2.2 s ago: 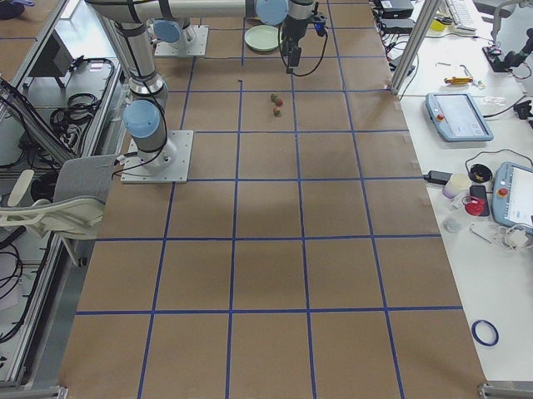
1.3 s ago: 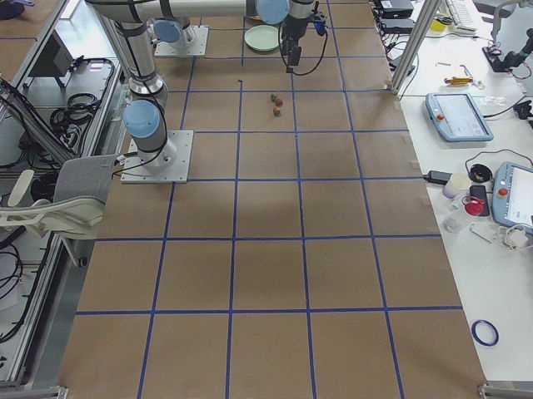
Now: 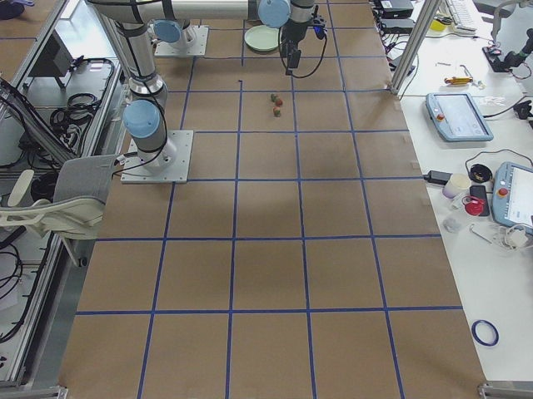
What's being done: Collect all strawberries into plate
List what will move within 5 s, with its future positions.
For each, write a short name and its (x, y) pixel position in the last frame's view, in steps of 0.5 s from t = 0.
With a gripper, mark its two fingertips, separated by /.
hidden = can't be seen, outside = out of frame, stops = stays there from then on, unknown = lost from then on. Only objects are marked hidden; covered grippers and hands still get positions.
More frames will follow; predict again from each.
small red strawberry: (277, 111) (277, 111) (277, 111) (277, 111) (277, 111) (277, 111) (277, 111) (279, 110) (282, 109) (285, 107) (295, 87)
robot's right gripper: (283, 59)/(288, 75) (282, 64)/(287, 80) (282, 76)/(288, 92) (275, 90)/(284, 105) (269, 98)/(279, 113) (271, 103)/(281, 116) (272, 105)/(282, 117) (272, 104)/(281, 115) (273, 107)/(278, 112) (284, 105)/(288, 109) (294, 84)/(298, 89)

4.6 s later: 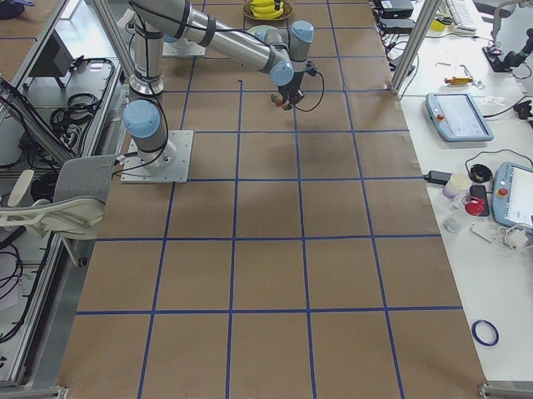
small red strawberry: (286, 106) (295, 85) (289, 74) (284, 64) (280, 64) (276, 68) (273, 73) stops
robot's left gripper: (280, 0)/(278, 11) outside/(281, 5) outside outside stops
robot's right gripper: (286, 102)/(291, 106) (294, 80)/(298, 84) (290, 58)/(294, 62) (283, 57)/(286, 62) (277, 64)/(280, 68) (273, 69)/(276, 74) (271, 70)/(275, 76) (270, 61)/(279, 75) (282, 63)/(291, 76) (288, 76)/(294, 89) (283, 85)/(282, 98)

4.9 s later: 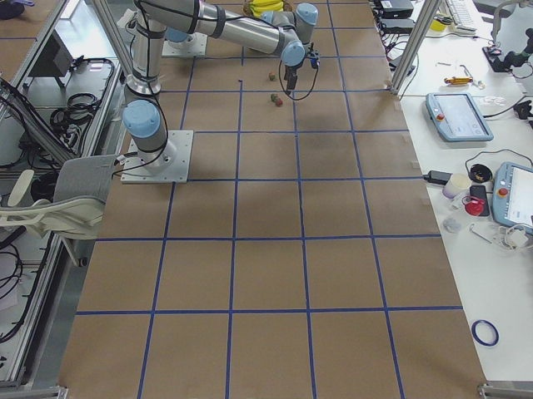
small red strawberry: (279, 102) (279, 102) (279, 102) (279, 102) (279, 102) (279, 102) (279, 102) (279, 102) (284, 91) (289, 81) (289, 73)
robot's right gripper: (285, 82)/(285, 95) (282, 87)/(277, 99) (286, 89)/(278, 100) (283, 92)/(275, 103) (283, 93)/(274, 103) (281, 96)/(273, 106) (279, 98)/(272, 107) (278, 102)/(274, 107) (281, 101)/(278, 105) (290, 84)/(287, 89) (289, 65)/(287, 70)

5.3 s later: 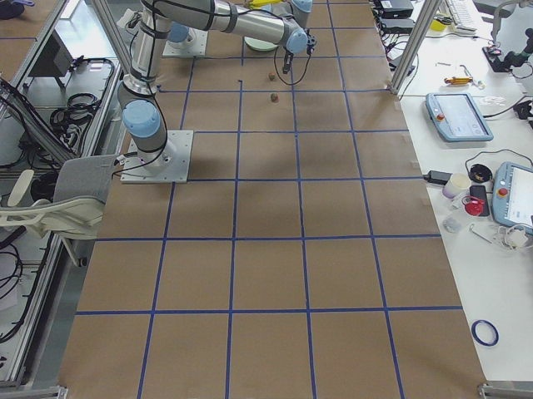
small red strawberry: (287, 69) (283, 76) (280, 82) (280, 82) hidden hidden hidden hidden hidden hidden hidden
small red strawberry: (274, 97) (274, 97) (274, 97) (274, 97) (274, 97) (274, 97) (274, 97) (274, 97) (274, 97) (274, 97) (277, 87)
robot's right gripper: (286, 68)/(285, 73) (281, 74)/(281, 79) (278, 77)/(277, 84) (280, 68)/(280, 81) (276, 70)/(278, 83) (265, 87)/(271, 100) (264, 90)/(271, 103) (267, 93)/(274, 105) (268, 99)/(271, 103) (271, 97)/(273, 101) (278, 88)/(280, 92)

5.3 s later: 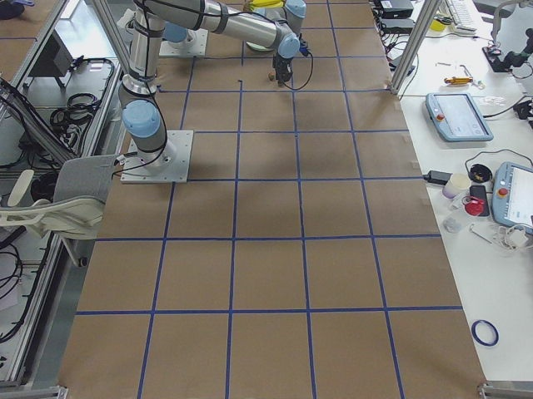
small red strawberry: (280, 80) (277, 73) (275, 66) (273, 67) (282, 68) (291, 69) (296, 70) (296, 70) hidden hidden (296, 70)
robot's left gripper: outside outside outside outside outside outside outside outside/(280, 7) (289, 11)/(293, 21) (295, 32)/(302, 41) (295, 49)/(304, 58)
robot's right gripper: (277, 80)/(279, 84) (275, 68)/(277, 71) (273, 67)/(275, 71) (269, 66)/(272, 69) (266, 66)/(269, 70) (265, 57)/(272, 66) (275, 50)/(282, 62) (285, 57)/(290, 71) (284, 64)/(288, 79) (283, 68)/(287, 84) (279, 72)/(283, 88)

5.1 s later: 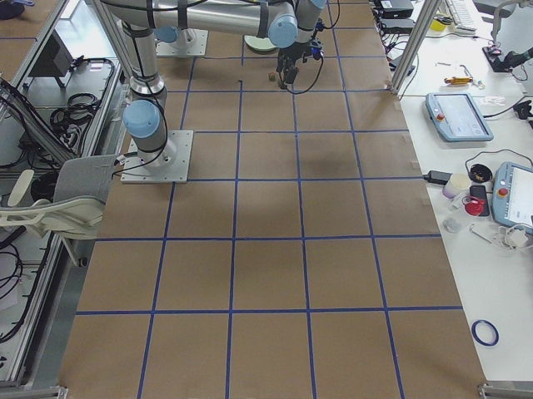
robot's left gripper: (295, 53)/(304, 62) (293, 62)/(302, 71) (293, 66)/(300, 74) (296, 67)/(299, 70) (294, 47)/(296, 51) (282, 33)/(282, 37) (273, 29)/(272, 34) (273, 27)/(271, 34) (281, 28)/(280, 39) (282, 39)/(281, 50) (281, 42)/(281, 53)

